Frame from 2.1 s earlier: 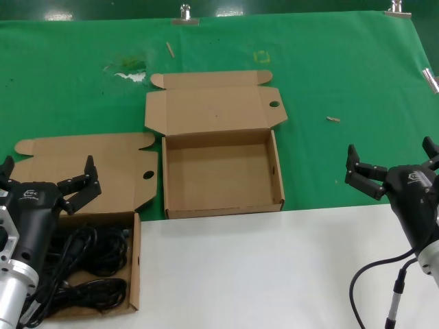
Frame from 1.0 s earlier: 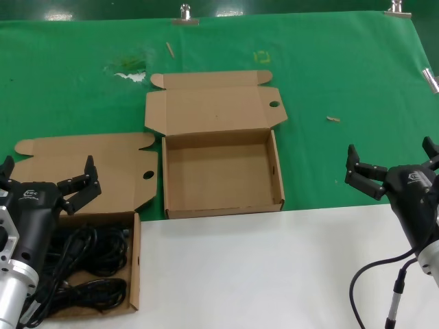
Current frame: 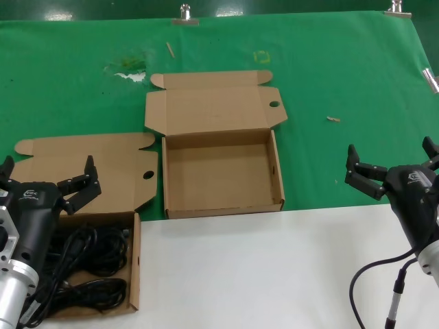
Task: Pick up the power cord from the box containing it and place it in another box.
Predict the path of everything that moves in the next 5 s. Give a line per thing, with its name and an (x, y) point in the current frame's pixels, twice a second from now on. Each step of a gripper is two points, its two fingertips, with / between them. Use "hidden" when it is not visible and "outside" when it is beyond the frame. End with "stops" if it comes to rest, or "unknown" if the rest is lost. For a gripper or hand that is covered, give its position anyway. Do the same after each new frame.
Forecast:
left gripper: (10, 157)/(90, 156) (10, 157)/(90, 156) (10, 157)/(90, 156) (8, 154)/(87, 154) (4, 148)/(79, 147) (0, 141)/(71, 140) (0, 212)/(55, 212) (0, 288)/(45, 291) (0, 309)/(50, 311) (7, 299)/(49, 310) (15, 294)/(36, 306)
right gripper: (351, 145)/(427, 137) (351, 145)/(427, 137) (351, 145)/(427, 137) (353, 143)/(424, 136) (356, 139)/(416, 133) (360, 134)/(409, 130) (372, 130)/(394, 128) (381, 130)/(385, 129) stops

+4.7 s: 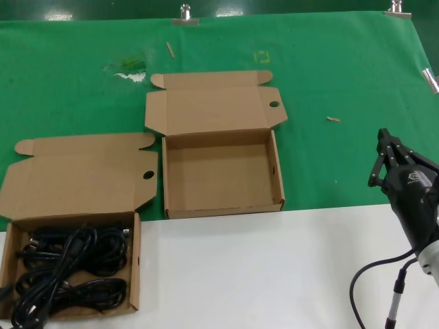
bundled black power cord: (55, 277) (52, 279) (49, 261) (39, 218) (99, 143) (202, 115) (198, 148) (194, 181) (193, 188) stops
left gripper: (12, 286)/(47, 304) (16, 299)/(29, 308) (13, 281)/(25, 290) (10, 241)/(21, 249) (76, 168)/(85, 176) (176, 130)/(186, 141) (176, 149)/(186, 159) (176, 169)/(187, 178) (135, 140)/(167, 148) (84, 98)/(143, 105) (33, 57)/(119, 63)

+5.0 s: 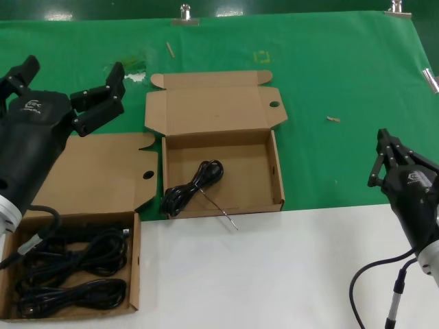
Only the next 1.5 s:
left gripper: (33, 57)/(119, 63) (30, 74)/(115, 79) (27, 91)/(112, 95) (25, 108)/(108, 110)
right gripper: (381, 130)/(385, 129) (371, 134)/(398, 131) (362, 138)/(410, 133) (353, 142)/(422, 135)

